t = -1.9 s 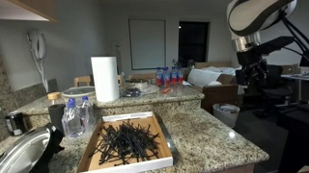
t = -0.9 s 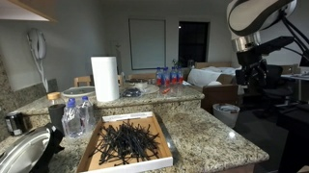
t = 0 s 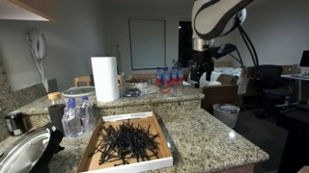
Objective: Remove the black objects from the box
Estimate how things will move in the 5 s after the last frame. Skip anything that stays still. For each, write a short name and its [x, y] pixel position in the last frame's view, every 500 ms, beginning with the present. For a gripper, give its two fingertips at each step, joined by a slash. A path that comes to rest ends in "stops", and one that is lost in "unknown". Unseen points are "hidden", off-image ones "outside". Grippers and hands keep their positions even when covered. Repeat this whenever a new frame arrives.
gripper: [208, 81]/[198, 87] [182, 83]/[167, 86] [178, 83]/[163, 87] [165, 90]/[150, 94] [143, 104]/[127, 107] [139, 119]/[122, 124] [142, 124]/[125, 132] [138, 134]/[121, 141] [134, 139]/[123, 144] [130, 140]/[128, 141] [129, 138]/[127, 139]

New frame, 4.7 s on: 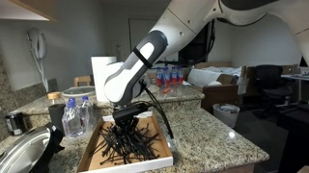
bundle of black zip ties: [131, 141] [132, 138] [135, 127] [139, 116] [142, 105] [139, 97] [137, 89] [144, 84] [169, 92] [191, 105] [201, 115]
gripper: [129, 139]/[128, 140] [128, 135]/[126, 136] [128, 121]/[127, 122] [132, 110]/[131, 110] [135, 101]/[134, 101] [128, 89]/[126, 89] [123, 83]/[121, 84] [133, 78]/[132, 78] [156, 85]/[155, 85] [179, 99]/[178, 99] [191, 108]/[190, 109]

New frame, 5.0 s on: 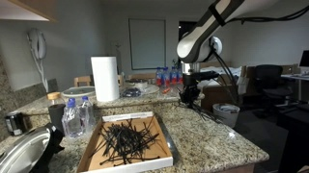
bundle of black zip ties: [201, 115] [204, 122] [202, 125] [197, 128] [192, 130] stops
gripper: [191, 108]/[190, 109] [194, 119]/[194, 120] [191, 119]/[190, 120] [187, 119]/[185, 120] [187, 116]/[180, 120] [186, 111]/[175, 116] [181, 99]/[170, 103] [156, 93]/[145, 98] [137, 106]/[124, 113] [129, 118]/[117, 128] [135, 128]/[121, 138]

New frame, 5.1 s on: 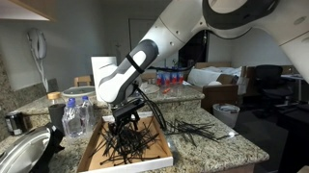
gripper: [136, 129]/[121, 139] [135, 136]/[120, 143] [130, 137]/[122, 141] [125, 139]/[124, 139] [125, 137]/[124, 137] [127, 122]/[125, 122] [131, 112]/[129, 112] [129, 119]/[120, 123] [133, 123]/[118, 131] [130, 130]/[115, 138] [126, 134]/[113, 141]

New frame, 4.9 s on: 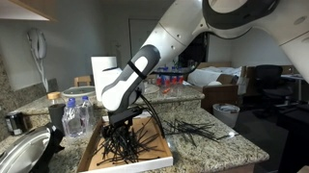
bundle of black zip ties: [123, 143] [124, 142] [124, 141] [126, 134] [128, 121] [129, 109] [127, 98] [126, 88] [131, 79] [151, 81] [177, 93]
gripper: [127, 134]/[113, 141] [122, 136]/[115, 140] [119, 137]/[117, 139] [121, 134]/[119, 135] [121, 118]/[119, 119] [124, 105]/[122, 106] [121, 93]/[118, 94] [116, 83]/[114, 84] [119, 76]/[117, 77] [142, 80]/[140, 81] [172, 91]/[170, 92]

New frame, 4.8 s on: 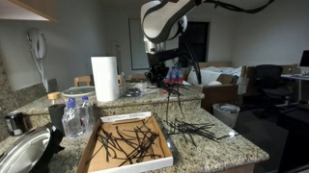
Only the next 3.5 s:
bundle of black zip ties: [168, 88] [191, 100] [198, 111] [201, 124] [199, 131] stops
gripper: [160, 87]/[158, 88] [185, 100]/[183, 100] [195, 112]/[194, 113] [197, 119]/[195, 120] [199, 119]/[191, 122] [196, 112]/[183, 119] [181, 100]/[168, 106] [172, 88]/[156, 93]

